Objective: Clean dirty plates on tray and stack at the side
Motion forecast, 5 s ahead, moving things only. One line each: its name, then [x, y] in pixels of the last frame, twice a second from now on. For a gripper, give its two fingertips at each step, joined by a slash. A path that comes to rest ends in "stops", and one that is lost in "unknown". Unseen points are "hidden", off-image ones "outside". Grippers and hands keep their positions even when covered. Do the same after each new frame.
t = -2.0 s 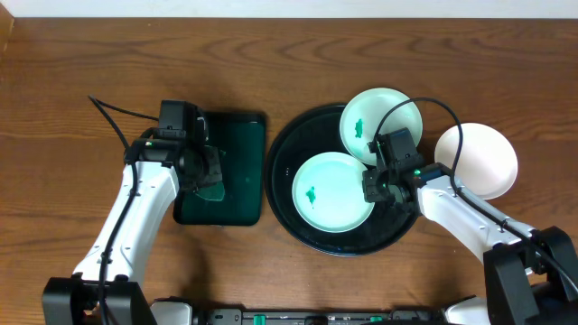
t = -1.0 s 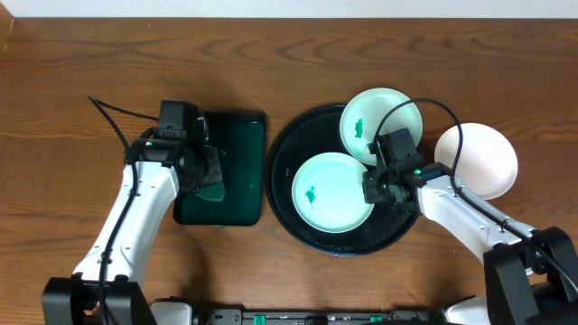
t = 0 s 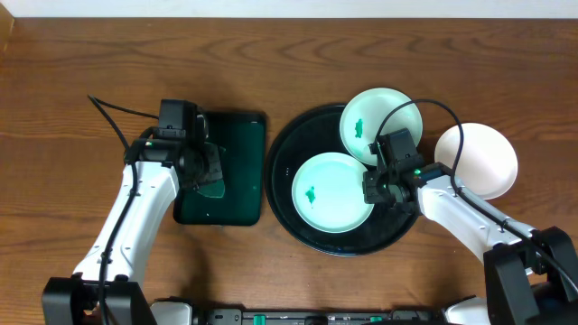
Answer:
green sponge: [210, 173] [196, 152] [251, 159] [286, 174] [306, 184] [306, 184] [305, 186] [307, 187] [308, 185] [313, 180] [316, 179]
robot's left gripper: [209, 169]/[211, 168] [192, 145]/[194, 144] [255, 152]/[258, 152] [302, 169]/[304, 169] [304, 180]/[306, 180] [303, 180]/[305, 179] [301, 183]/[303, 183] [302, 185]/[305, 185] [310, 185]/[312, 185] [334, 182]/[336, 182] [310, 179]/[313, 179]

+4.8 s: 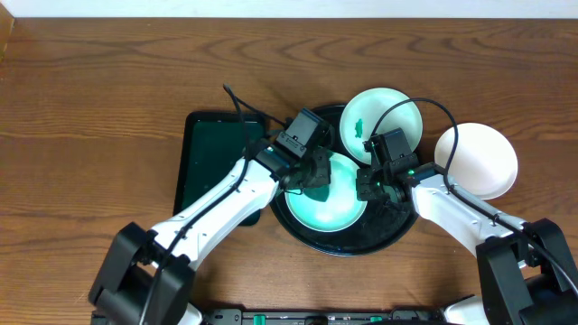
green sponge: [317, 176] [314, 184] [314, 187] [326, 188] [327, 189] [316, 191] [312, 190] [322, 191] [329, 176] [314, 170] [303, 177]
robot's left gripper: [317, 172]/[319, 172] [310, 185]/[312, 185] [314, 188]/[316, 188] [335, 195]/[337, 195] [316, 175]/[319, 175] [307, 187]/[310, 187] [312, 189]/[314, 189] [328, 189]/[330, 189] [336, 174]/[338, 174] [305, 167]/[307, 167] [300, 172]/[302, 172]

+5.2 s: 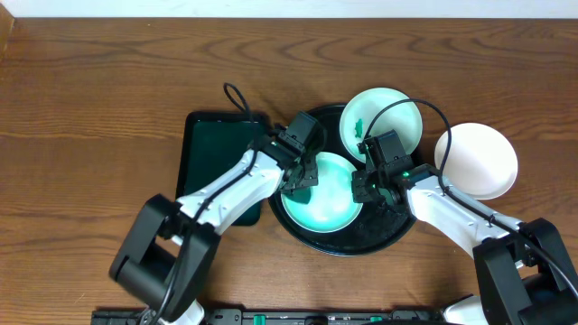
green sponge: [302, 180] [315, 191] [323, 187] [312, 186] [310, 192] [321, 187] [308, 188] [300, 199] [322, 202] [294, 172] [224, 169]
robot's left gripper: [299, 178]/[301, 178] [310, 187]/[312, 187] [329, 190]/[332, 190] [307, 179]/[309, 179] [303, 193]/[305, 192] [330, 190]/[332, 190] [302, 183]/[305, 182] [294, 196]/[297, 196] [329, 201]/[331, 201] [294, 169]/[296, 168] [223, 167]/[225, 166]

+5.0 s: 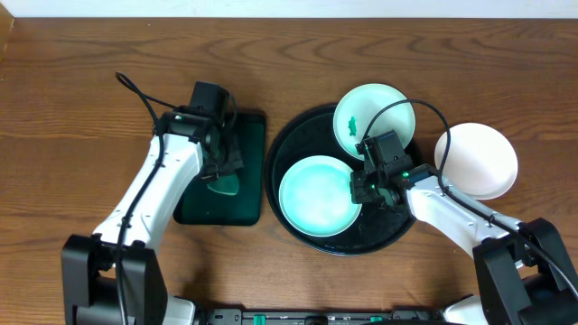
green sponge: [224, 169] [217, 178] stops
robot's left gripper: [223, 167]/[225, 166] [213, 174]/[218, 173] [194, 168]/[223, 163] [146, 162]/[179, 147] stops

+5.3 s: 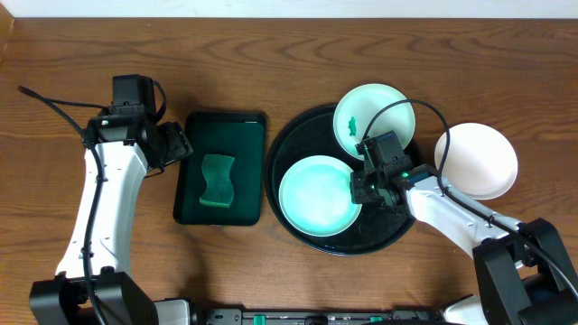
mint green plate: [321, 196] [325, 186] [311, 162] [280, 140] [250, 135] [232, 117] [220, 103] [222, 101] stops
robot's right gripper: [358, 186]/[358, 186] [365, 174]/[365, 174] [364, 157]/[364, 157] [318, 136]/[318, 136] [287, 129]/[287, 129] [276, 104]/[276, 104] [248, 90]/[248, 90] [241, 91]/[241, 91] stops

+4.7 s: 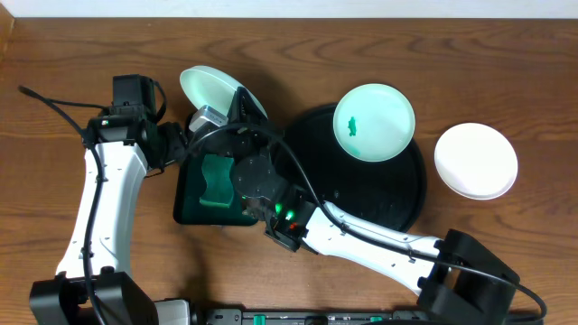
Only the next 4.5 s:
mint green plate: [224, 101] [225, 102] [231, 109] [243, 115] [273, 108] [376, 104] [439, 129] [488, 160] [480, 160] [475, 161]
robot's right gripper: [241, 91]/[241, 91] [242, 91]/[242, 91] [246, 97]/[246, 97] [270, 107]/[270, 107] [303, 99]/[303, 99] [427, 100]/[427, 100] [538, 152]/[538, 152] [525, 180]/[525, 180] [496, 173]/[511, 189] [448, 122]/[475, 127]

